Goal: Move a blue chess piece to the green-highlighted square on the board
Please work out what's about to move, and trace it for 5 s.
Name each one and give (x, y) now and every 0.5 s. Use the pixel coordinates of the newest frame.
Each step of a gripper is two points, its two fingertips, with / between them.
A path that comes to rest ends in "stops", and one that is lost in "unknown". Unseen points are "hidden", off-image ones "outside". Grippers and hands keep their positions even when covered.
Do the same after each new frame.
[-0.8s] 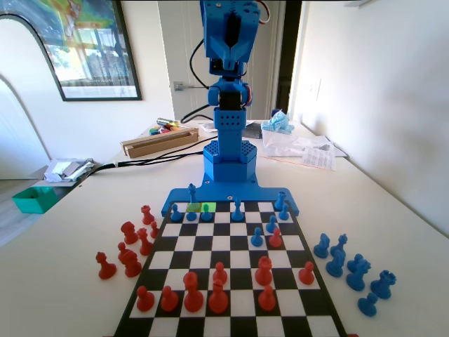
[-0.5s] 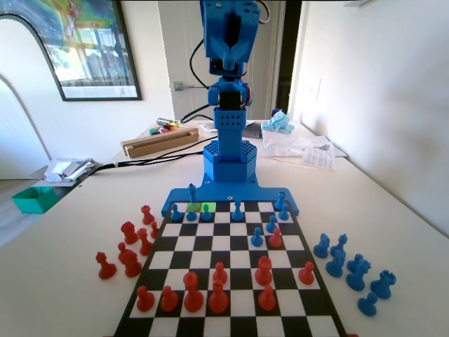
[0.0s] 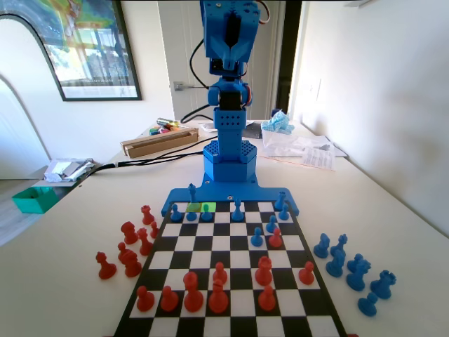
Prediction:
gripper: (225, 85)/(225, 85) (227, 85)/(227, 85) (239, 76)/(239, 76) (221, 92)/(221, 92) (202, 123)/(202, 123) (196, 145)/(196, 145) (189, 171)/(191, 170) (185, 185)/(194, 181) (188, 195)/(197, 190) (190, 200)/(198, 196) (191, 205)/(199, 201)

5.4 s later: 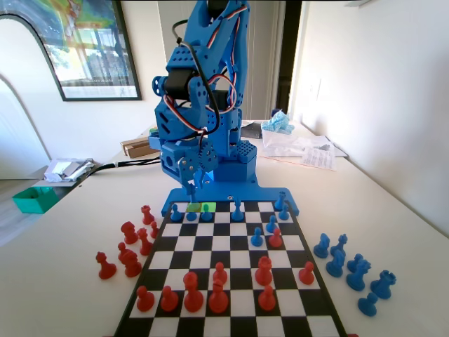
blue chess king: (193, 197) (195, 194) (197, 192) (201, 194) (205, 196) stops
gripper: (193, 205)/(198, 202) (192, 206)/(195, 205) (198, 198)/(200, 196) (204, 206)/(206, 204) (206, 206)/(209, 204) (207, 207)/(217, 199) (205, 177)/(212, 173) (214, 127)/(214, 127) (227, 99)/(227, 99) (228, 93)/(228, 93) (229, 91)/(229, 91)

